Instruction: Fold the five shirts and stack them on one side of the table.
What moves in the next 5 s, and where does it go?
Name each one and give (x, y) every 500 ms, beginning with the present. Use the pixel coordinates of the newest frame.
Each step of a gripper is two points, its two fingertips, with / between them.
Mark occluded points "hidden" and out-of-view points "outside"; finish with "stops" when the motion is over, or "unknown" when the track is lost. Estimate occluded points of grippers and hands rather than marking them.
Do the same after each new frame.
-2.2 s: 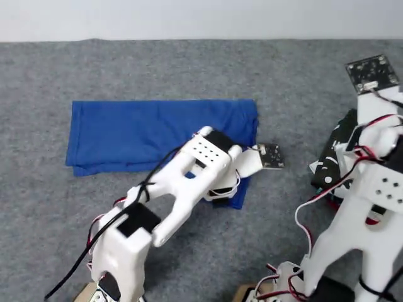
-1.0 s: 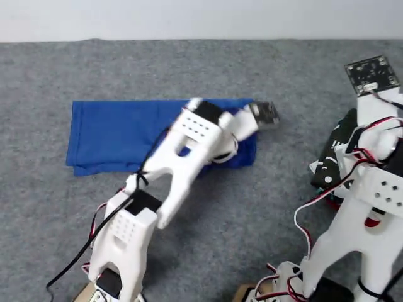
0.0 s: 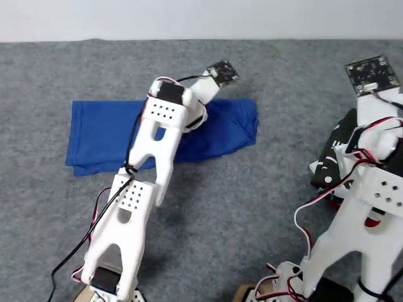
blue shirt: (161, 133) (161, 133) (161, 133) (161, 133) (161, 133) (161, 133) (161, 133) (161, 133) (145, 137) (137, 139) (156, 136)
left gripper: (181, 123)/(184, 126) (176, 126)/(182, 133) (170, 129)/(180, 140) (153, 127)/(167, 138) (118, 117)/(137, 123) (89, 118)/(111, 120) (72, 134)/(92, 137) (81, 138)/(91, 140) (68, 141)/(73, 142) (73, 139)/(77, 140) (128, 127)/(132, 128)

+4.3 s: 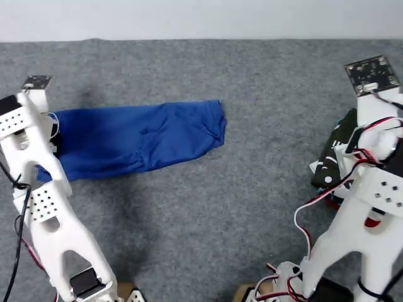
blue shirt: (130, 140) (148, 137) (167, 134) (177, 131) (177, 130) (177, 130) (176, 131) (180, 132) stops
left gripper: (50, 143)/(55, 144) (106, 132)/(110, 133) (161, 120)/(165, 122) (195, 120)/(199, 122) (198, 116)/(210, 121) (132, 100)/(150, 104) (51, 102)/(68, 101) (18, 111)/(35, 108) (14, 113)/(30, 109) stops
right gripper: (345, 166)/(351, 166) (345, 166)/(351, 166) (345, 166)/(351, 166) (345, 166)/(351, 166) (345, 166)/(351, 166) (306, 154)/(315, 151) (233, 144)/(246, 135) (212, 147)/(226, 137) (215, 137)/(230, 128) (214, 129)/(229, 120) (213, 132)/(226, 124)

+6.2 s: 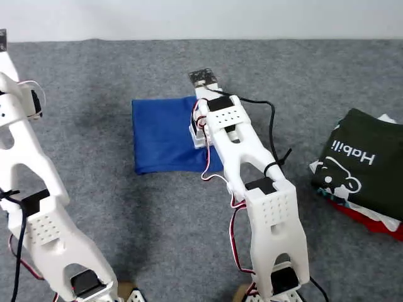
blue shirt: (180, 135) (192, 151) (229, 150) (234, 138) (234, 138) (234, 137) (234, 136) (241, 129) (271, 127) (314, 131) (358, 134)
left gripper: (21, 118)/(38, 115) (24, 117)/(41, 114) (35, 113)/(52, 112) (35, 113)/(51, 112) (33, 113)/(50, 111) (32, 112)/(48, 110) (31, 112)/(47, 110) (31, 112)/(47, 110) (30, 111)/(46, 110) (28, 110)/(44, 109) (26, 109)/(41, 108)
right gripper: (207, 141)/(212, 138) (218, 153)/(223, 151) (260, 136)/(267, 131) (258, 129)/(272, 120) (249, 130)/(265, 129) (240, 131)/(259, 137) (240, 132)/(251, 137) (249, 123)/(254, 126) (280, 119)/(285, 121) (324, 122)/(329, 125) (368, 125)/(373, 128)

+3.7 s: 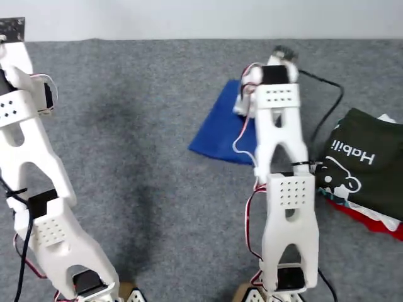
blue shirt: (245, 125) (288, 129) (332, 132) (370, 143) (374, 163) (374, 165) (374, 165) (374, 166) (373, 167) stops
left gripper: (31, 112)/(47, 110) (29, 111)/(45, 109) (27, 110)/(43, 108) (25, 109)/(41, 108) (29, 108)/(45, 107) (30, 108)/(46, 107) (31, 109)/(47, 108) (33, 111)/(48, 110) (29, 110)/(45, 109) (53, 121)/(68, 122) (59, 132)/(74, 133)
right gripper: (253, 117)/(258, 120) (297, 120)/(302, 123) (341, 123)/(346, 126) (384, 134)/(389, 137) (401, 157)/(402, 160) (400, 150)/(402, 155) (393, 137)/(402, 142) (369, 130)/(385, 134) (389, 135)/(398, 139) (391, 173)/(402, 177) (384, 176)/(399, 179)

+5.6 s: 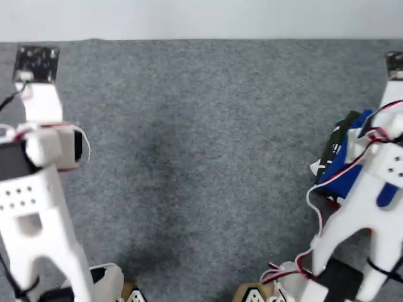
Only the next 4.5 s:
left gripper: (55, 165)/(71, 165) (73, 203)/(86, 203) (88, 213)/(96, 211) (100, 221)/(106, 221) (106, 220)/(112, 220) (109, 223)/(115, 223) (106, 223)/(112, 223) stops
right gripper: (350, 161)/(364, 163) (297, 193)/(310, 194) (281, 207)/(290, 209) (272, 221)/(278, 223) (257, 221)/(263, 221) (269, 232)/(275, 232) stops

